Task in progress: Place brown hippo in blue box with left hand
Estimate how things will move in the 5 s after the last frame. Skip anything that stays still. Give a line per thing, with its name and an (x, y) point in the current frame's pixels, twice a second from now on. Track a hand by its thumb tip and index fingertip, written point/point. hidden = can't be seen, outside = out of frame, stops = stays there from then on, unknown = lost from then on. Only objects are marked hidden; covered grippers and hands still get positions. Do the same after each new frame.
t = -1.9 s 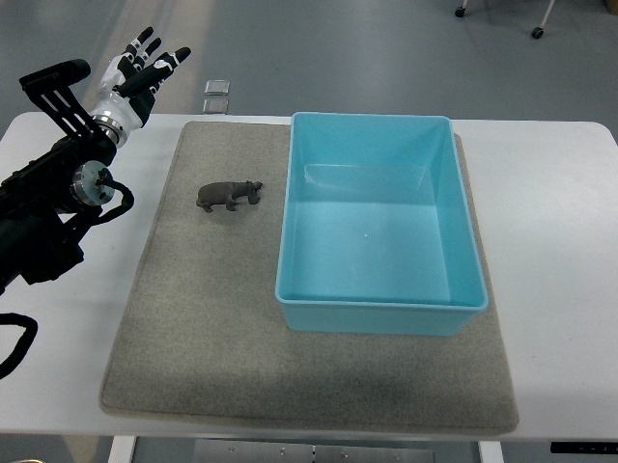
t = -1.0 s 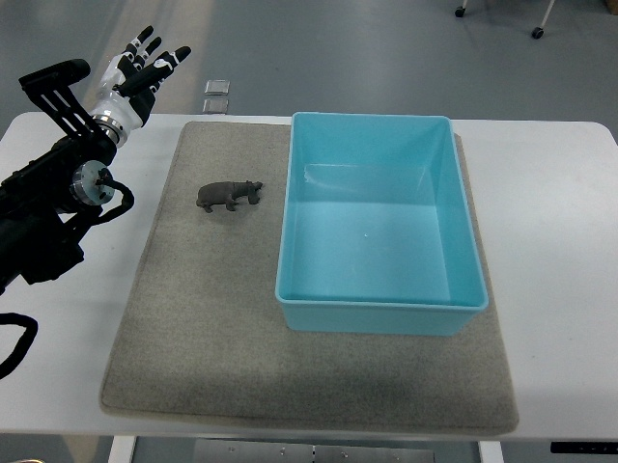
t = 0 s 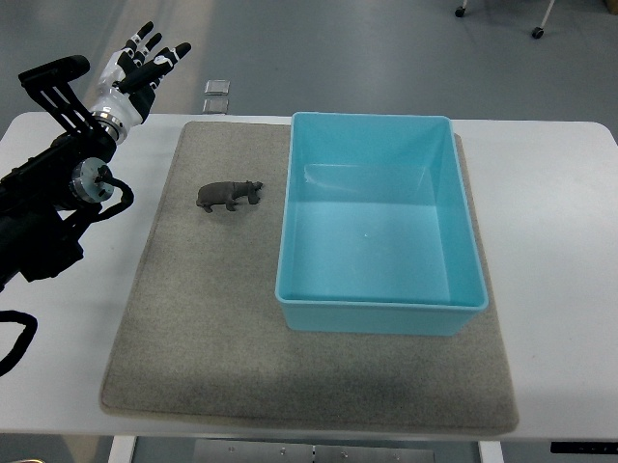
left robot hand: (189, 45)/(151, 24) (205, 65)/(175, 30) (220, 84)/(200, 35) (235, 104)/(225, 41) (222, 153)/(235, 81) (224, 178)/(246, 111) (214, 188)/(242, 127) (207, 199)/(238, 140) (201, 209)/(235, 153) (220, 212)/(251, 163) (225, 210)/(251, 173)

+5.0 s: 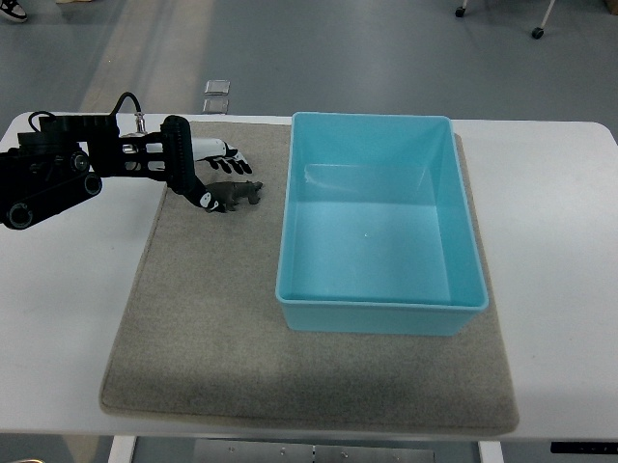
brown toy hippo: (229, 195) (229, 195) (230, 194) (236, 139) (261, 100) (360, 141) (390, 201) (386, 235) (382, 243) stops
left robot hand: (225, 210)/(251, 173) (225, 207)/(247, 180) (224, 205)/(244, 183) (227, 151)/(250, 127) (249, 113)/(275, 87) (346, 153)/(375, 128) (376, 211)/(405, 190) (376, 240)/(408, 214) (381, 234)/(431, 174) (383, 139)/(403, 52) (312, 40)/(285, 5)

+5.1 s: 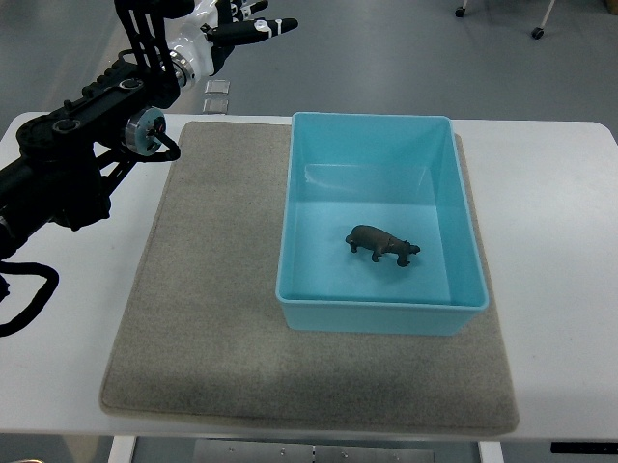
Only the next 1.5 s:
left robot hand: (296, 23)/(261, 0) (232, 31)/(198, 17) (192, 40)/(158, 31) (191, 45)/(157, 37)

